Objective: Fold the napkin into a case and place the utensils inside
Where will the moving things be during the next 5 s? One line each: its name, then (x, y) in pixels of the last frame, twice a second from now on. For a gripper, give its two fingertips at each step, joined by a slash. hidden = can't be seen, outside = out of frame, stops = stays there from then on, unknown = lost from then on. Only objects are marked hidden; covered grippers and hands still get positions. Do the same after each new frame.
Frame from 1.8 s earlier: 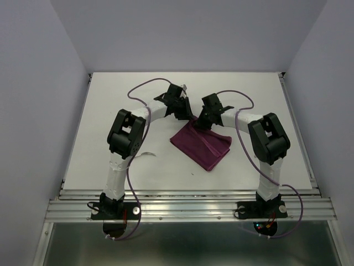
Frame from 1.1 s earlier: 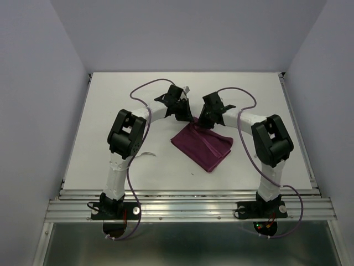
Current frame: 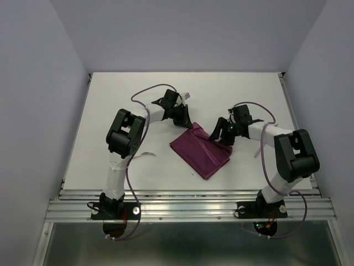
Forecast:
robot's right gripper: (208, 139)/(216, 143) (209, 141)/(216, 144) (221, 136)/(231, 142) (219, 144)/(228, 153) (216, 139)/(223, 146) (215, 139)/(223, 144) (213, 141)/(221, 144) (211, 150)/(219, 153) (210, 151)/(218, 152) (213, 149)/(221, 148) (215, 155)/(221, 153)

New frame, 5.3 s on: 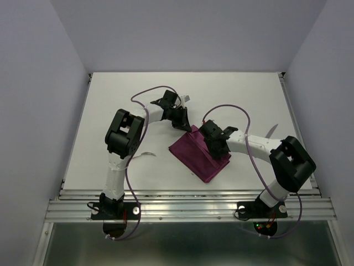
robot's left gripper: (191, 131)/(191, 131) (191, 131)/(191, 131) (191, 131)/(191, 131) (191, 131)/(191, 131) (191, 131)/(191, 131) (190, 130)/(190, 130) (188, 133)/(188, 133) (188, 134)/(188, 134) (188, 134)/(188, 134) (187, 135)/(187, 135) (187, 125)/(194, 125)
robot's right gripper: (216, 156)/(220, 154) (213, 156)/(218, 153) (217, 154)/(217, 154) (211, 153)/(211, 153) (210, 159)/(210, 159) (211, 161)/(213, 161) (210, 160)/(214, 159) (210, 151)/(215, 150) (208, 153)/(218, 151) (212, 154)/(212, 154) (211, 152)/(211, 152)

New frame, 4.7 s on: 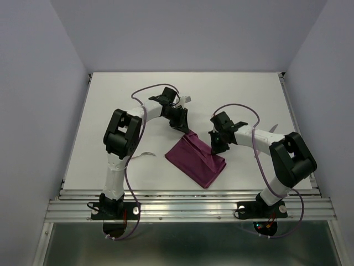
purple cloth napkin: (196, 159) (195, 154) (201, 147) stops
robot's left gripper: (188, 132)/(189, 132) (183, 121)/(191, 121) (180, 126)/(180, 126) (188, 132)/(188, 132) (188, 129)/(188, 129) (191, 126)/(191, 126) (196, 129)/(196, 129) stops
robot's right gripper: (211, 154)/(211, 154) (214, 149)/(214, 149) (220, 148)/(220, 148) (221, 150)/(221, 150) (218, 148)/(223, 150) (218, 134)/(225, 136) (209, 121)/(216, 122) (209, 122)/(209, 122) (206, 121)/(206, 121) (205, 122)/(207, 123) (206, 127)/(209, 127)

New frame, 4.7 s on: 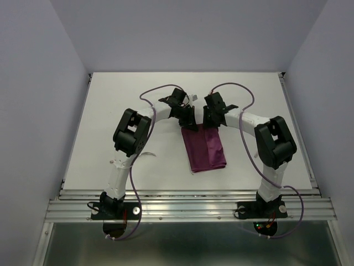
robot's left gripper: (198, 130)/(198, 130) (198, 130)/(198, 130) (198, 130)/(198, 130) (198, 130)/(198, 130) (198, 130)/(198, 130) (198, 130)/(198, 130) (195, 130)/(195, 130) (195, 124)/(195, 124) (197, 125)/(197, 125) (197, 126)/(197, 126) (195, 123)/(195, 123)
robot's right gripper: (204, 125)/(207, 126) (207, 127)/(210, 127) (208, 127)/(208, 127) (206, 126)/(206, 126) (204, 127)/(204, 127) (203, 129)/(203, 129) (200, 122)/(206, 122) (216, 117)/(216, 117) (209, 120)/(209, 120) (206, 124)/(206, 124) (205, 124)/(205, 124)

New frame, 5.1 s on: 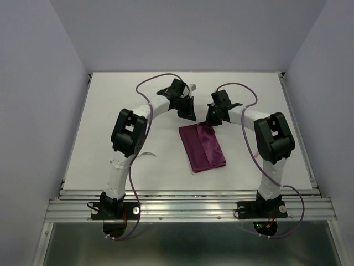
robot's left gripper: (196, 120)/(196, 120) (204, 118)/(204, 118) (203, 125)/(203, 125) (200, 125)/(200, 125) (200, 126)/(200, 126) (200, 126)/(200, 126) (200, 126)/(200, 126) (200, 126)/(200, 126) (200, 126)/(200, 126) (195, 123)/(195, 123) (193, 118)/(194, 118)
robot's right gripper: (205, 124)/(205, 124) (205, 124)/(205, 124) (205, 124)/(205, 124) (205, 124)/(205, 124) (206, 120)/(206, 120) (209, 127)/(209, 127) (214, 138)/(214, 138) (218, 152)/(218, 152) (220, 161)/(220, 161) (218, 155)/(218, 155) (219, 150)/(219, 150)

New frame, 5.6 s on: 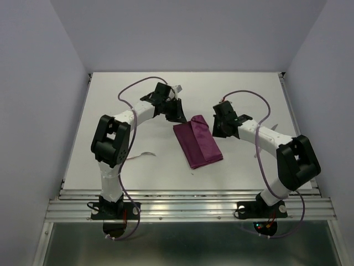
purple cloth napkin: (198, 142) (198, 142) (197, 143) (188, 144) (188, 144) (188, 144) (188, 144) (189, 145) (192, 147) stops
robot's left gripper: (185, 122)/(186, 122) (174, 132)/(179, 130) (180, 127)/(184, 126) (179, 126)/(183, 125) (176, 126)/(182, 125) (177, 129)/(183, 128) (181, 128)/(181, 128) (187, 128)/(187, 128) (194, 128)/(194, 128) (199, 127)/(199, 127) (201, 132)/(201, 132)
robot's right gripper: (215, 134)/(215, 134) (202, 118)/(202, 118) (205, 123)/(205, 123) (209, 128)/(209, 128) (207, 123)/(207, 123) (207, 128)/(207, 128) stops

